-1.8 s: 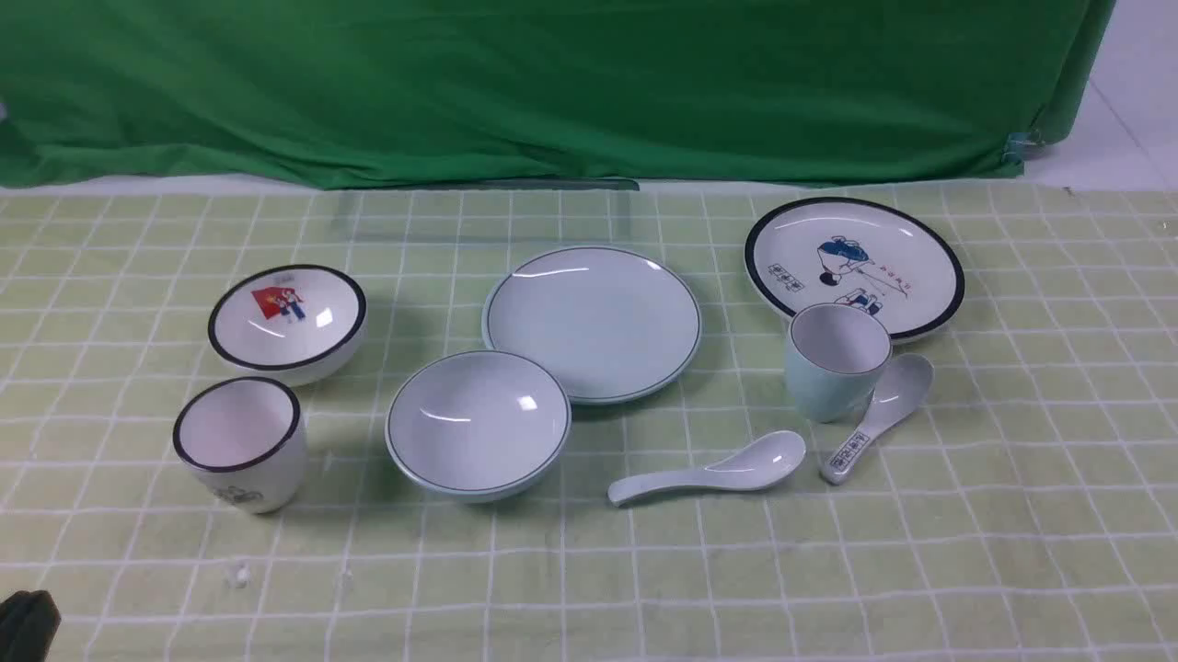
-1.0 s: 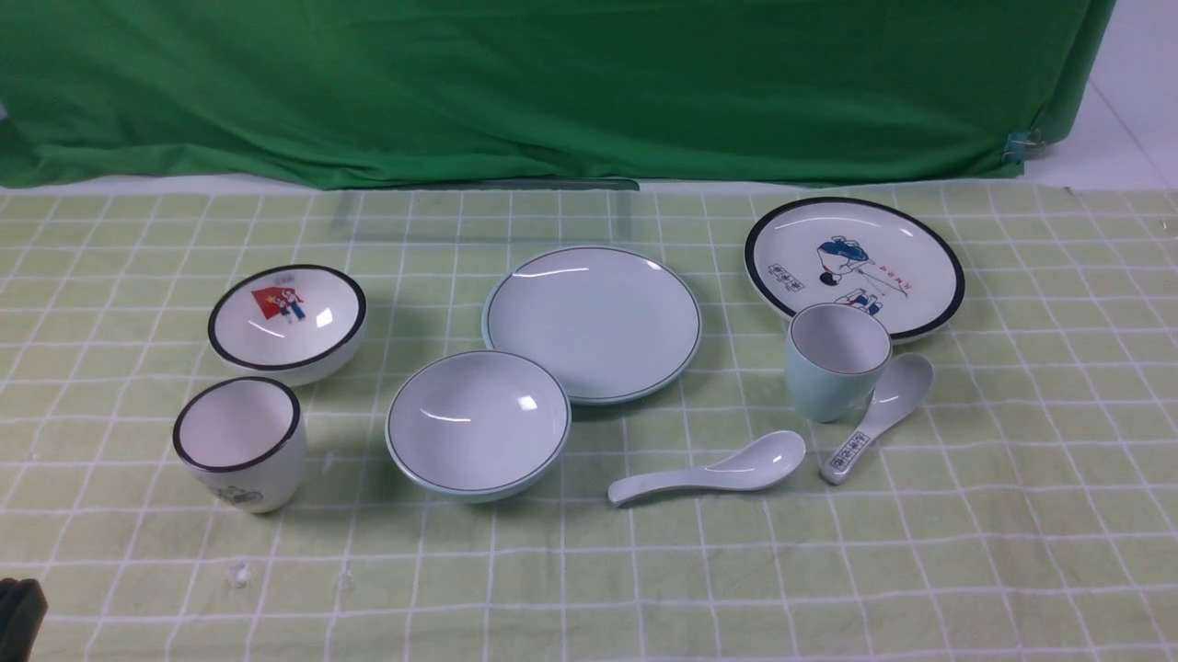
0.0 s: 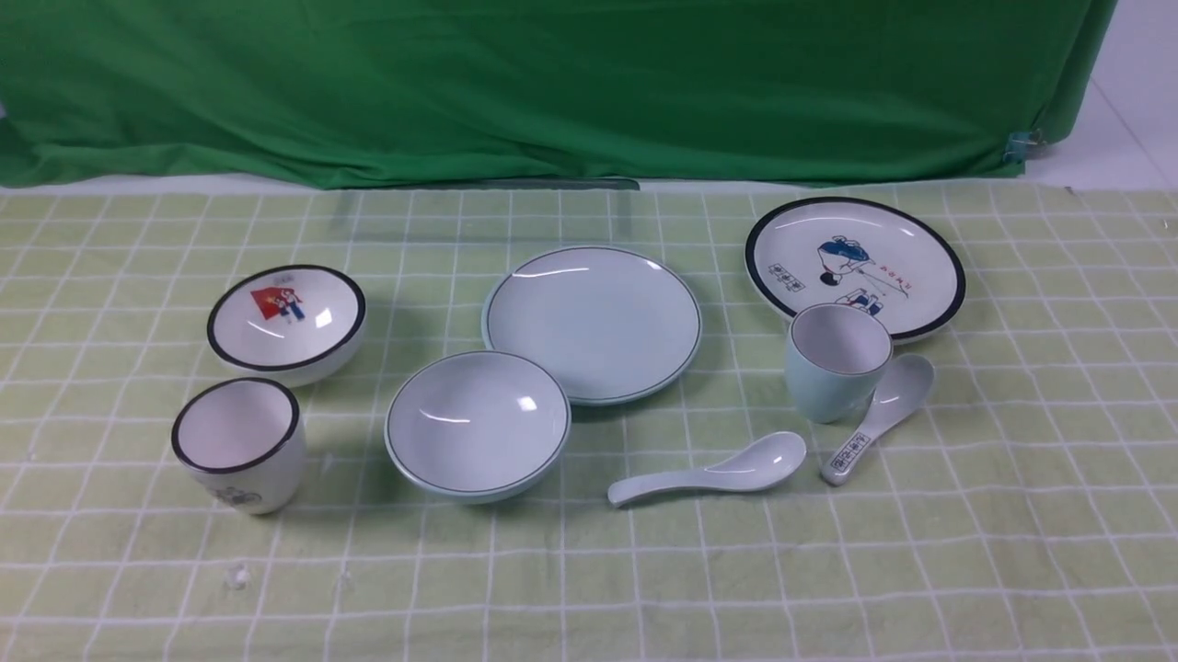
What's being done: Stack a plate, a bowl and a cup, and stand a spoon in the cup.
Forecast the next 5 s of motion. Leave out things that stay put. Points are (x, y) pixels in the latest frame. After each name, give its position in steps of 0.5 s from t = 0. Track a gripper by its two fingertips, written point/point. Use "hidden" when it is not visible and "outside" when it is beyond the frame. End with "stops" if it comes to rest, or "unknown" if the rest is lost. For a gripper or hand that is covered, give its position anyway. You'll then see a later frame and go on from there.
pale blue bowl: (479, 427) (479, 427) (479, 427) (479, 427) (485, 406) (548, 350) (609, 310) stops
pale blue cup: (837, 362) (837, 362) (837, 362) (837, 362) (837, 362) (837, 362) (837, 362) (827, 353) (697, 315) (614, 292) (607, 291)
robot's left gripper: outside outside (209, 213)/(209, 213) (381, 353)/(424, 367) (421, 419)/(426, 420) (516, 255)/(518, 255) (540, 292)/(567, 295) (502, 69)/(556, 77) (248, 419)/(264, 429) (249, 471)/(249, 471) (267, 483)/(268, 483)
robot's right gripper: outside outside (1081, 485)/(1083, 484) (962, 505)/(964, 504) (942, 495)/(947, 492) (916, 489)/(931, 481) (865, 409)/(937, 375) (847, 343)/(885, 327) (688, 253)/(697, 248) (637, 283)/(652, 273) (659, 302)/(693, 252)

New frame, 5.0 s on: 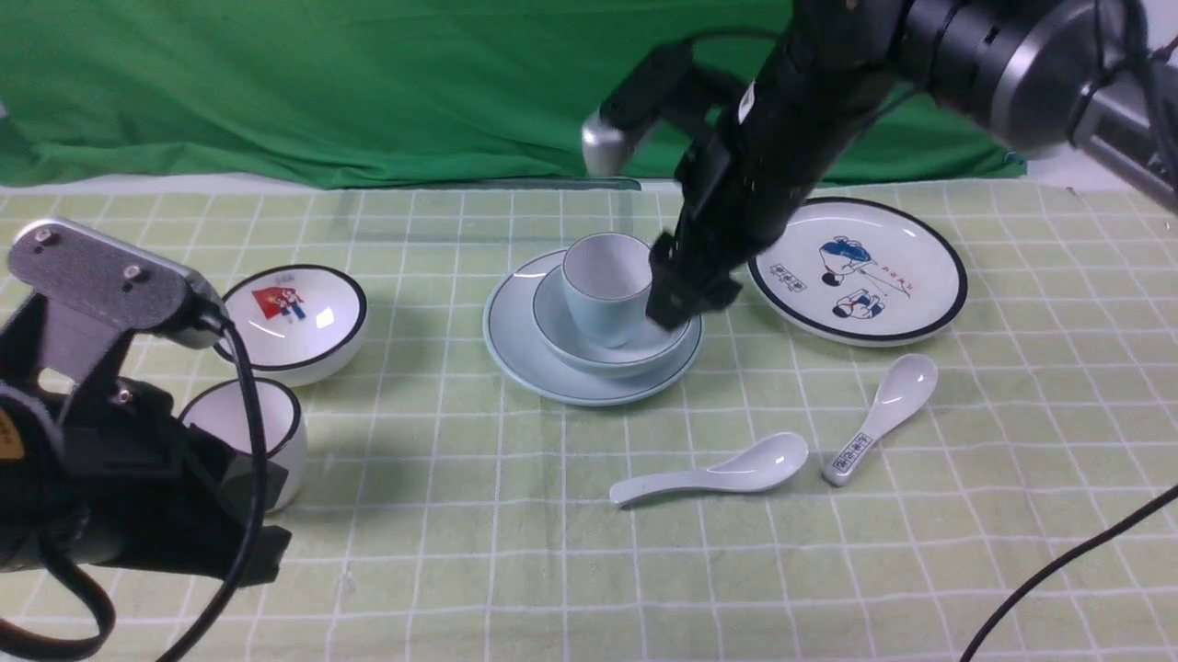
plain pale ceramic spoon: (712, 471) (712, 471) (642, 419) (611, 296) (591, 236) (588, 255) stops
robot's left gripper: (267, 483)/(268, 483) (284, 488)/(284, 488) (285, 488)/(285, 488) (289, 458)/(289, 458) (290, 452)/(290, 452) (288, 358)/(289, 358) (279, 321)/(280, 321) (279, 321)/(279, 321) (276, 319)/(276, 319) (270, 296)/(270, 296) (270, 296)/(270, 296)
robot's right gripper: (659, 302)/(693, 252) (659, 506)/(661, 460) (591, 427)/(595, 408) (554, 194)/(568, 178) (551, 208)/(567, 192) (575, 2)/outside (982, 303)/(983, 302) outside outside outside outside

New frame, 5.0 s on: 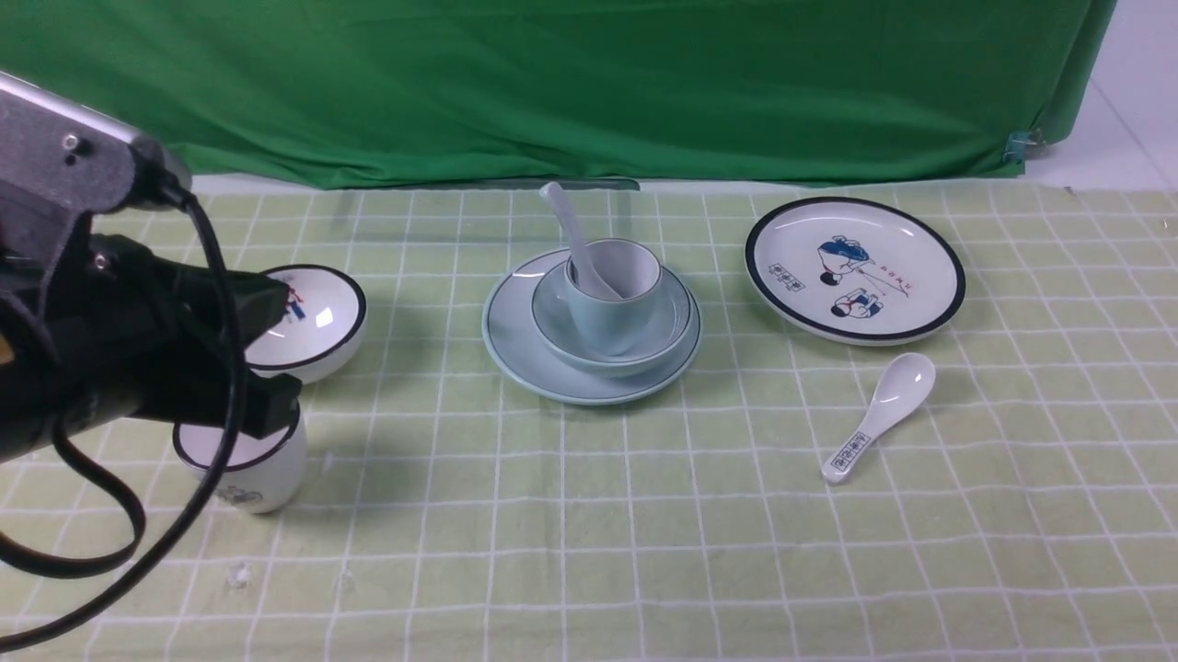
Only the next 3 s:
robot's left gripper: (270, 296)/(270, 296) (152, 348)/(152, 348) (42, 554)/(43, 554) (57, 607)/(57, 607) stops

